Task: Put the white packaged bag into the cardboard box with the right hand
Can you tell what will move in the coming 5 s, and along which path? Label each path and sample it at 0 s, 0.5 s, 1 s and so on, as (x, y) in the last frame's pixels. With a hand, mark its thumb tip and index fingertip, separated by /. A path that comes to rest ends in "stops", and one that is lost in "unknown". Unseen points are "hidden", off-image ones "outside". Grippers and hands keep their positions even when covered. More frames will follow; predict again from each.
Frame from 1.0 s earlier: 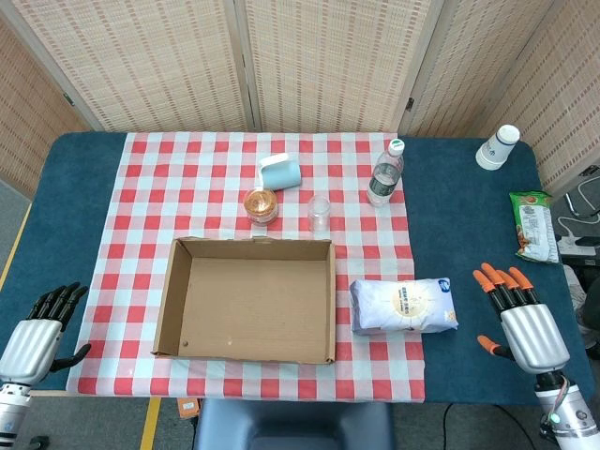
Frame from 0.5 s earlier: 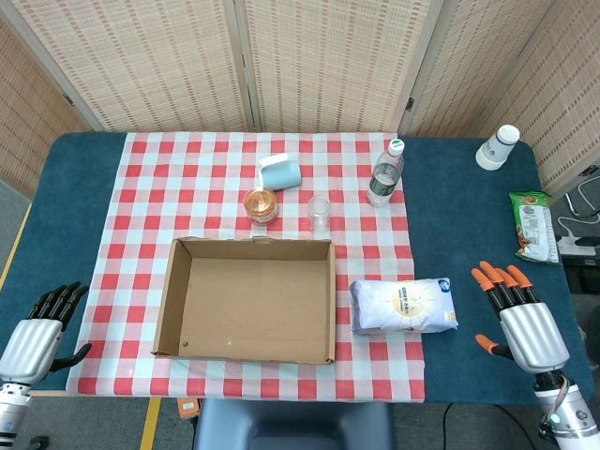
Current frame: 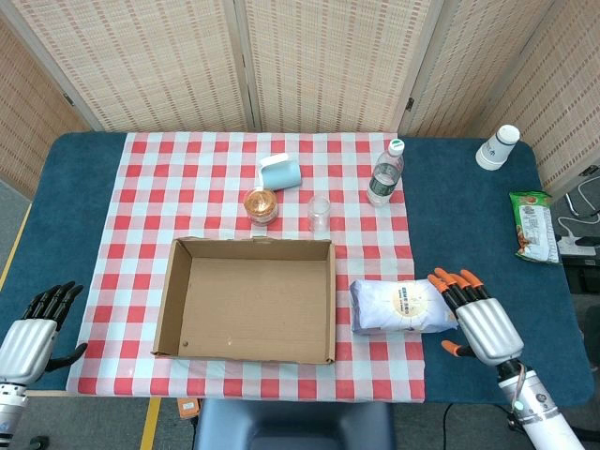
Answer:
white packaged bag: (403, 306) (403, 306) (403, 306) (403, 306) (405, 307) (414, 303) (405, 290) (331, 289) (266, 293) (247, 297) (238, 302)
left robot hand: (86, 345)/(82, 287) (82, 343)/(77, 285) (80, 342)/(74, 283) (79, 341)/(73, 282) (79, 340)/(73, 281) (80, 341)/(74, 282) (81, 342)/(75, 283) (76, 342)/(69, 282) (73, 341)/(64, 281) stops
right robot hand: (443, 343)/(430, 277) (423, 340)/(404, 277) (410, 336)/(390, 273) (404, 333)/(383, 275) (403, 332)/(385, 280) (409, 328)/(394, 277) (400, 320)/(382, 262) (326, 320)/(307, 262) (265, 319)/(239, 267) (244, 320)/(212, 263) (254, 312)/(220, 250)

